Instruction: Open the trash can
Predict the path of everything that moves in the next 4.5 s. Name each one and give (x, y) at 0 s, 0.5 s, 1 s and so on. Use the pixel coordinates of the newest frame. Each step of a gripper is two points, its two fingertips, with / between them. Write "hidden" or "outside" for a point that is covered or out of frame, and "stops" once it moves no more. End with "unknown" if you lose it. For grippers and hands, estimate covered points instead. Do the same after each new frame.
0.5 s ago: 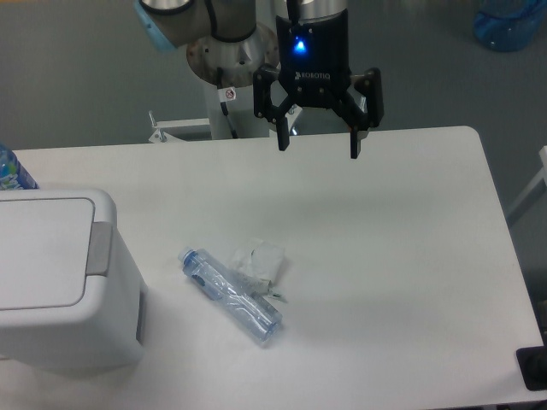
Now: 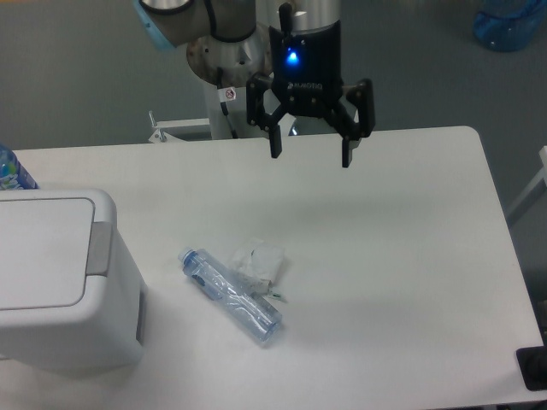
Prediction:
gripper: (350, 161)/(285, 153) (321, 194)/(254, 189) (308, 204)/(238, 201) (280, 220)/(210, 217) (239, 243)/(170, 241) (193, 252)/(124, 248) (176, 261)/(107, 256) (178, 265)/(109, 261) (177, 265)/(109, 261) (184, 264)/(112, 259)

